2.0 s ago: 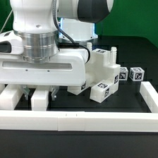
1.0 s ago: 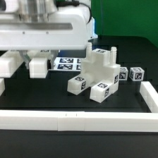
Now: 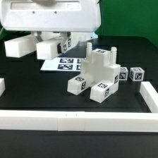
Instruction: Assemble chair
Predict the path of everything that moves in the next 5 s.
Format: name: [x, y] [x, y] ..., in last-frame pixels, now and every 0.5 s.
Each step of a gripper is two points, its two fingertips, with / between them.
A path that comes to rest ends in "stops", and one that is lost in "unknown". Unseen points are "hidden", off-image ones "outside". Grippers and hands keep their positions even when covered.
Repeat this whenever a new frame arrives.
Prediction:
white chair back: [46, 42] [65, 39] [84, 36] [99, 34] [101, 37] [102, 38] [104, 39] [105, 43] [105, 48] [103, 55] [101, 58]
gripper: [46, 52]/[58, 52] [51, 40]/[62, 40] [82, 34]/[93, 35] [96, 41]/[107, 42] [95, 45]/[106, 47] [99, 46]/[111, 48] [100, 47]/[111, 49] [104, 50]/[114, 52] [102, 56]/[112, 58] [99, 65]/[110, 67] [99, 67]/[110, 69]

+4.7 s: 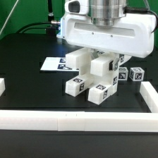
white chair back: [101, 58] [100, 58] [102, 57] [102, 57] [102, 57] [102, 57] [102, 57] [102, 57] [103, 58] [108, 60] [114, 63]
white chair seat with legs: [95, 77] [93, 77] [91, 77] [90, 78] [90, 78] [90, 78] [90, 78] [90, 78] [91, 78] [96, 82] [101, 85]
gripper: [99, 66]/[110, 68] [94, 67]/[111, 70] [83, 67]/[109, 71] [81, 53]/[109, 54] [81, 49]/[110, 50] [78, 44]/[107, 42] [77, 43]/[99, 39] [77, 43]/[95, 38] [63, 41]/[81, 36] [70, 53]/[86, 48] [82, 60]/[99, 55]

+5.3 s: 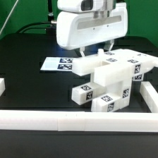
white chair back: [117, 65] [130, 69] [143, 69] [142, 70] stops
white chair seat with legs: [104, 87] [116, 92] [128, 92] stops
gripper: [85, 63]/[104, 57] [96, 68]/[117, 63] [103, 70]/[125, 64] [101, 68]/[123, 63] [99, 61]/[121, 57] [111, 59]/[133, 57] [122, 62]/[143, 60] [125, 64]/[146, 63] [126, 65]/[147, 63] [131, 67]/[151, 65] [131, 69]/[151, 67]

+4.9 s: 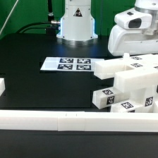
gripper: [131, 68]/[151, 66] [132, 70]/[152, 68] [132, 70]/[152, 68] [131, 68]/[151, 67] [133, 73]/[153, 69] [133, 74]/[152, 70] [133, 74]/[152, 70] [132, 72]/[151, 69] [131, 73]/[149, 70] [128, 73]/[146, 70] [133, 72]/[142, 71]

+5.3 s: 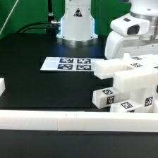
white tagged cube nut: hidden hidden [123, 60] [122, 38] [135, 36] [145, 36] [148, 42] [152, 48] [153, 52] [152, 54] [151, 56]
gripper: [133, 73]/[141, 71] [122, 73]/[131, 72] [118, 59]/[127, 57] [117, 37]/[127, 35] [125, 32]/[135, 31] [144, 32]/[156, 30] [151, 36]/outside [151, 48]/outside [150, 47]/outside [147, 52]/outside [146, 52]/outside

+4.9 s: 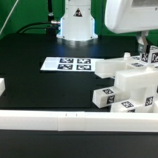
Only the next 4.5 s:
white chair back: [142, 69] [140, 70] [138, 72] stops
white chair seat with legs: [127, 92] [126, 92] [123, 94] stops
white tagged cube nut: [151, 56] [149, 60] [145, 62] stops
gripper: [146, 52]/outside [144, 56]/[156, 54] [140, 58]/[152, 56] [139, 58]/[152, 56] [137, 57]/[153, 57] [137, 57]/[152, 59] [134, 55]/outside [130, 56]/outside [132, 61]/outside [132, 64]/outside

